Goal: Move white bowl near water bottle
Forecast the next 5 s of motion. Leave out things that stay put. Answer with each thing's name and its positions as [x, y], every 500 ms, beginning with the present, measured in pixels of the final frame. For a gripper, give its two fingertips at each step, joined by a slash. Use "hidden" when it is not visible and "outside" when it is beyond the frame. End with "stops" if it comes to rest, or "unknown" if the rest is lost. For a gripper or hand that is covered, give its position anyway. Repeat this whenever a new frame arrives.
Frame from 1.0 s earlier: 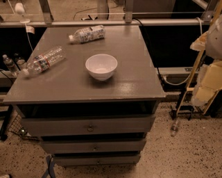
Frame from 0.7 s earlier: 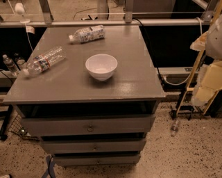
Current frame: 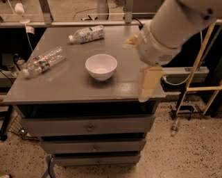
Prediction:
white bowl: [101, 67] [101, 67] [101, 67] [101, 67] [101, 67] [101, 67] [101, 67] [101, 67] [100, 65] [95, 58] [90, 51]
robot gripper: [124, 45]/[143, 101] [112, 46]/[133, 98] [100, 46]/[123, 95] [92, 47]/[117, 93] [92, 51]/[116, 92] [92, 54]/[116, 91] [94, 56]/[119, 92] [100, 65]/[112, 85] [104, 71]/[106, 76] [100, 63]/[102, 68] [95, 57]/[97, 63]

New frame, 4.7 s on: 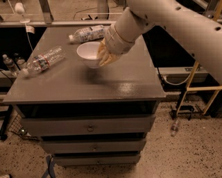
white bowl: [93, 55] [88, 50] [77, 49] [71, 50] [66, 54] [62, 58] [62, 60] stops
robot gripper: [97, 60]/[99, 66] [94, 56]/[96, 62] [84, 55]/[87, 62] [78, 56]/[80, 62] [73, 59]/[76, 65] [70, 62]/[72, 68] [69, 64]/[72, 70] [68, 65]/[71, 71] [68, 65]/[70, 71] [59, 54]/[82, 82] [57, 48]/[86, 83]

